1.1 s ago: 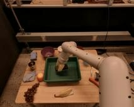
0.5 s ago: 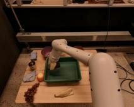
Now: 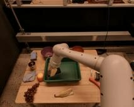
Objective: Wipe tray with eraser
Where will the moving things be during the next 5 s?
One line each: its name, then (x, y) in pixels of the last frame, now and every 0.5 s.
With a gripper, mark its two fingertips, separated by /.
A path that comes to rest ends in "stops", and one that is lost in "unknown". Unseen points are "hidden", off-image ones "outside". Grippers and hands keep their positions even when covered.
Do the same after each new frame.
black eraser: (54, 72) (62, 74) (65, 67) (58, 65) (56, 71) (60, 74) (61, 72) (56, 69) (52, 71) (56, 74) (61, 71)
robot's right gripper: (49, 71)/(49, 71) (58, 73)/(58, 72) (62, 65)/(62, 64) (54, 63)/(54, 63) (50, 71)/(50, 70) (56, 75)/(56, 74) (61, 69)/(61, 69) (56, 64)/(55, 64) (47, 71)/(47, 70) (51, 75)/(51, 74) (59, 70)/(59, 69)

